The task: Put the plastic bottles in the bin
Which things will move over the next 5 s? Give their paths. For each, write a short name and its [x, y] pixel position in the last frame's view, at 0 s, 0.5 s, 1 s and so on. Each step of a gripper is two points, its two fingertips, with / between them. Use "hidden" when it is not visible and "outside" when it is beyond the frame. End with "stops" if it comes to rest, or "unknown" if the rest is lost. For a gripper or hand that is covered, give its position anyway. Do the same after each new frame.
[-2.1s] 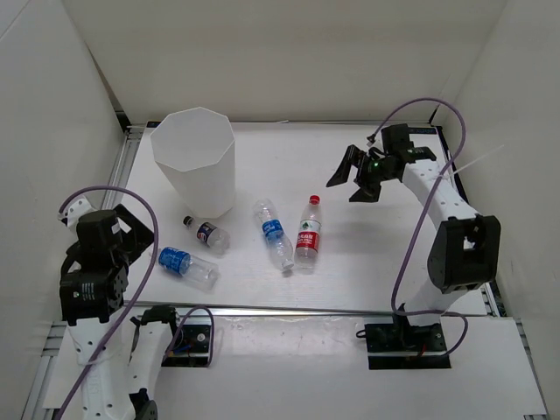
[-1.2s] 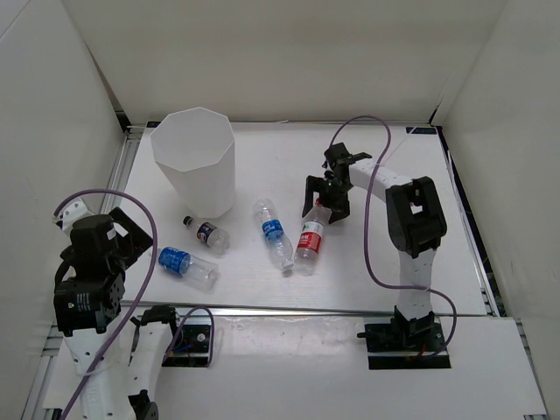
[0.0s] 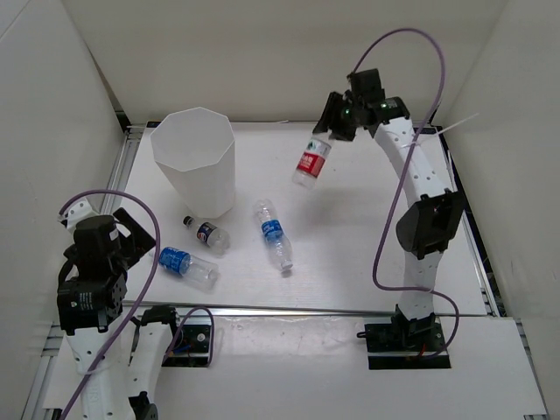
red-label bottle with red cap: [315, 154] [276, 116] [231, 105] [213, 121] [210, 160] [199, 178] [195, 170] stops
slim clear bottle with blue label: [273, 235] [273, 235] [273, 235] [274, 235] [274, 235] [274, 235] [274, 235] [276, 236] [279, 226] [271, 167] [240, 88]
robot's left gripper: [112, 258]/[143, 234] [115, 257]/[146, 235] [124, 256]/[154, 235] [128, 255]/[159, 236] [125, 258]/[157, 238] [109, 275]/[138, 250] [110, 272]/[139, 247] stops
robot's right gripper: [314, 132]/[328, 137] [283, 73]/[291, 84] [229, 86]/[236, 95] [212, 88]/[225, 92] [211, 91]/[238, 92] [279, 146]/[309, 145] [272, 226]/[296, 220] [264, 230]/[289, 223] [267, 239]/[282, 235] [261, 149]/[277, 147] [217, 92]/[232, 87]

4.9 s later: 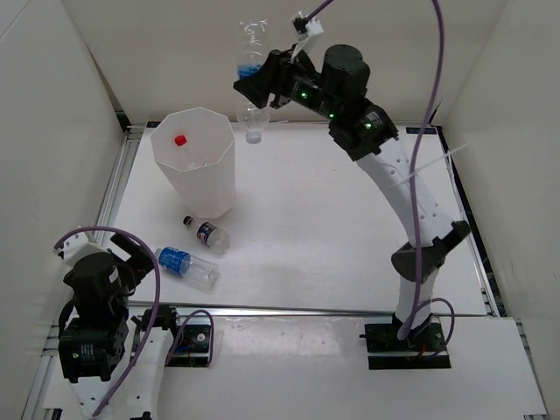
slim clear bottle with blue label: [253, 81] [212, 102] [208, 94] hidden hidden hidden hidden hidden hidden hidden hidden
wide clear bottle with blue label: [186, 266] [186, 266] [186, 266] [186, 266] [186, 266] [186, 266] [184, 267] [176, 265] [149, 197] [118, 100] hidden
robot's left gripper: [113, 271]/[143, 248] [115, 271]/[145, 248] [118, 266]/[149, 245] [116, 266]/[144, 241] [159, 248]/[174, 220] [183, 275]/[190, 246] [181, 284]/[186, 255] [178, 279]/[183, 257] [134, 203]/[141, 180] [122, 109]/[136, 88] [164, 114]/[192, 99]
robot's right gripper: [235, 84]/[250, 78] [199, 103]/[213, 98] [192, 100]/[209, 95] [201, 100]/[229, 95] [267, 115]/[299, 112] [289, 157]/[322, 152] [310, 159]/[343, 154] [314, 166]/[347, 161] [313, 169]/[346, 164] [308, 171]/[340, 166] [312, 168]/[345, 162]

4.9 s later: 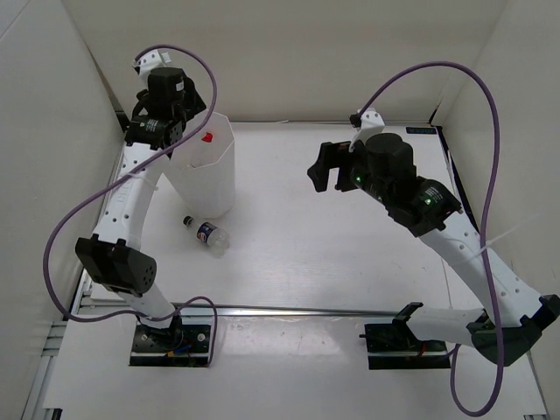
small dark-label bottle with black cap: [207, 234] [207, 234] [207, 234] [207, 234] [207, 234] [207, 234] [207, 234] [209, 233] [205, 237] [186, 192] [172, 123]
robot's left gripper: [169, 112]/[192, 99] [130, 125]/[158, 102] [155, 237]/[161, 208] [183, 265]/[189, 241] [188, 255]/[198, 234] [197, 247]/[208, 227] [202, 243]/[213, 223] [208, 241]/[216, 225] [207, 247]/[214, 234] [187, 206]/[199, 197] [161, 116]/[178, 108]
robot's right gripper: [310, 170]/[342, 164] [315, 167]/[348, 163] [316, 173]/[349, 168] [322, 177]/[354, 173] [322, 180]/[353, 176] [321, 182]/[353, 178] [324, 182]/[356, 178] [325, 182]/[357, 178] [325, 184]/[358, 180] [326, 189]/[358, 185] [323, 190]/[355, 186]

